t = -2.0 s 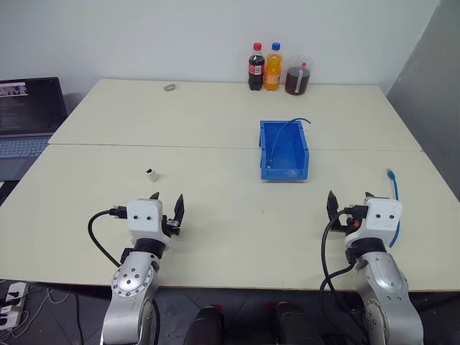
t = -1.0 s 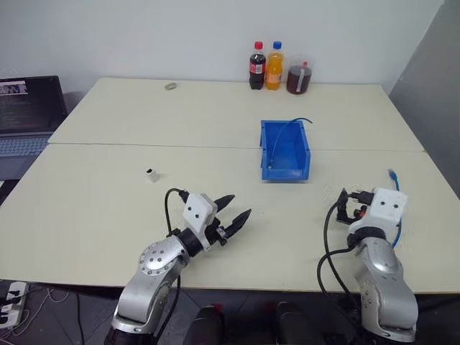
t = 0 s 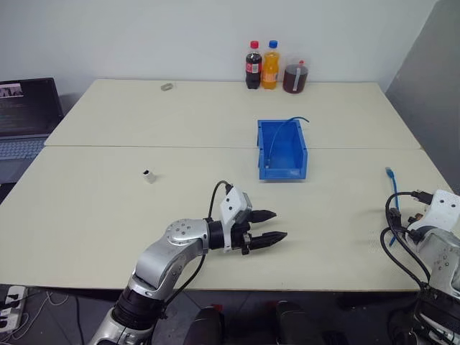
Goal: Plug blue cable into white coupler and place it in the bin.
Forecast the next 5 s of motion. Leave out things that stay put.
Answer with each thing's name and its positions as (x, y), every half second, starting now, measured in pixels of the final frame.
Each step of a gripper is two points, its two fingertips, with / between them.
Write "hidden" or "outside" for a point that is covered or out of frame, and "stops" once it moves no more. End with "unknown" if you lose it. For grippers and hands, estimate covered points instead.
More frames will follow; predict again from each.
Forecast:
blue ethernet cable: (395, 205) (387, 204) (377, 200) (355, 166) (321, 148) (280, 195) (276, 208) (273, 222) stops
left gripper: (277, 214)/(287, 234) (275, 213)/(286, 233) (273, 212)/(284, 231) (268, 211)/(278, 230) (246, 207)/(254, 226) (202, 202)/(208, 221) (193, 208)/(198, 228) (183, 213)/(187, 235) (185, 219)/(188, 242) (195, 221)/(198, 244) (218, 222)/(220, 244)
right gripper: (392, 211)/(417, 208) (387, 216)/(397, 211) (376, 209)/(379, 206) (357, 178)/(358, 175) (329, 161)/(329, 158) (295, 201)/(295, 198) (292, 211)/(292, 208) (290, 221)/(290, 218) (287, 231)/(285, 216) (282, 239)/(277, 205) (277, 236)/(275, 201)

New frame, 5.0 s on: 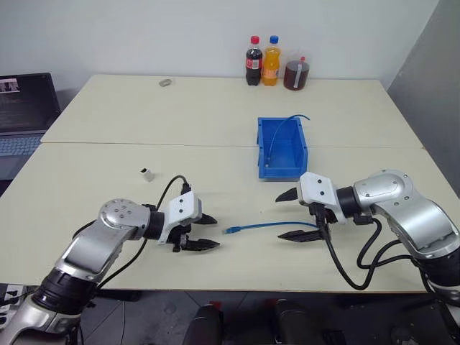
blue ethernet cable: (271, 225) (271, 225) (273, 222) (275, 217) (285, 196) (305, 158) (312, 148) (315, 149) (317, 149) (318, 149) (321, 147)
left gripper: (218, 222)/(220, 244) (230, 227)/(231, 242) (230, 224)/(232, 235) (232, 220)/(233, 227) (238, 208)/(239, 212) (248, 189)/(250, 195) (253, 187)/(255, 193) (254, 190)/(257, 197) stops
right gripper: (277, 236)/(275, 201) (277, 239)/(276, 203) (274, 238)/(274, 201) (270, 237)/(272, 200) (264, 237)/(268, 201) (257, 225)/(266, 199) (256, 214)/(266, 194) (256, 204)/(265, 187) (254, 199)/(262, 184) (255, 201)/(257, 185) (255, 197)/(257, 184)

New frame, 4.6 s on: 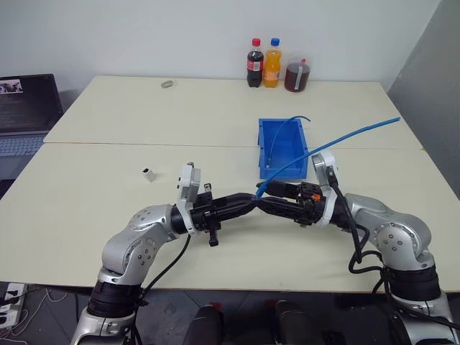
blue ethernet cable: (320, 149) (321, 147) (322, 145) (323, 143) (318, 137) (313, 130) (305, 128) stops
left gripper: (255, 196)/(257, 202) (256, 193)/(258, 199) (257, 190)/(259, 196) (259, 188)/(261, 194) (213, 180)/(220, 185) (167, 172)/(179, 177) (144, 168)/(169, 172) (131, 165)/(167, 164) (135, 179)/(171, 167) (137, 185)/(165, 172) (137, 181)/(164, 165)
right gripper: (255, 201)/(257, 185) (255, 196)/(257, 184) (256, 191)/(258, 183) (257, 187)/(259, 182) (250, 184)/(252, 178) (243, 181)/(246, 175) (236, 182)/(239, 175) (235, 186)/(238, 180) (237, 188)/(239, 181) stops

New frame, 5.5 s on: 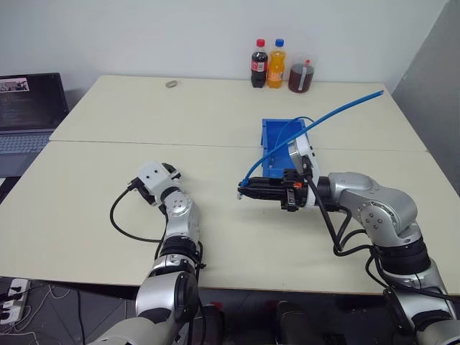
blue ethernet cable: (303, 131) (303, 131) (303, 131) (300, 148) (296, 169) (293, 186) (291, 193) (288, 200) (288, 203) (296, 197) (295, 198)
left gripper: (141, 178)/(162, 163) (148, 173)/(158, 167) (151, 167)/(160, 163) (190, 184)/(199, 186) (226, 213)/(232, 221) (255, 236)/(258, 249) stops
right gripper: (238, 190)/(240, 183) (238, 190)/(240, 183) (237, 190)/(239, 183) (243, 201)/(244, 194) (248, 217)/(250, 210) (252, 230)/(254, 222) (248, 232)/(250, 225) (245, 237)/(247, 229) (244, 240)/(246, 232) (249, 233)/(251, 226) (249, 236)/(250, 229)

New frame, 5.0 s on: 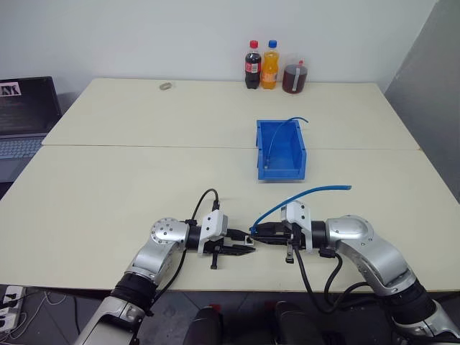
blue ethernet cable: (295, 198) (291, 201) (290, 203) (292, 204) (289, 205) (288, 211) (285, 213) (284, 211) (281, 210) (277, 210) (276, 207)
left gripper: (253, 236)/(256, 249) (253, 236)/(256, 249) (253, 236)/(256, 250) (253, 236)/(255, 250) (253, 237)/(255, 250) (250, 238)/(253, 251) (249, 239)/(252, 252) (249, 239)/(252, 252) (248, 240)/(251, 253) (247, 241)/(250, 254) (251, 238)/(254, 267)
right gripper: (249, 236)/(250, 229) (245, 239)/(247, 231) (244, 240)/(246, 232) (245, 240)/(247, 233) (244, 240)/(246, 233) (243, 243)/(245, 235) stops

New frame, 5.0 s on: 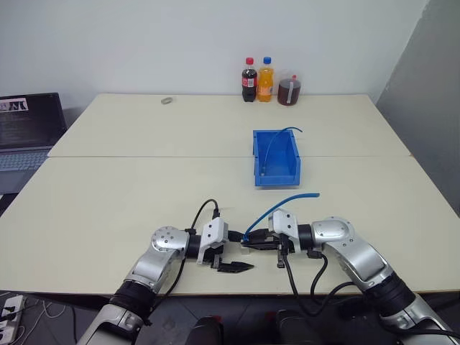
blue ethernet cable: (276, 207) (295, 178) (324, 116) (330, 102) (317, 98) (319, 103) (323, 114) (323, 116) (328, 126) (329, 130) (321, 116)
white coupler: (245, 248) (262, 227) (272, 172) (289, 151) (286, 150) (282, 156) (280, 161) (279, 160) stops
left gripper: (251, 238)/(254, 267) (239, 222)/(243, 248) (222, 178)/(236, 199) (229, 155)/(243, 179) (218, 153)/(228, 179) (219, 159)/(228, 185) (218, 156)/(228, 182) (217, 152)/(226, 178) (218, 150)/(228, 176) stops
right gripper: (241, 244)/(243, 236) (259, 220)/(260, 213) (271, 164)/(273, 159) (289, 143)/(291, 139) (285, 142)/(287, 139) (279, 144)/(286, 138) (275, 141)/(293, 128) (282, 128)/(306, 112) (297, 124)/(324, 112) (297, 125)/(327, 115) (290, 111)/(318, 99)

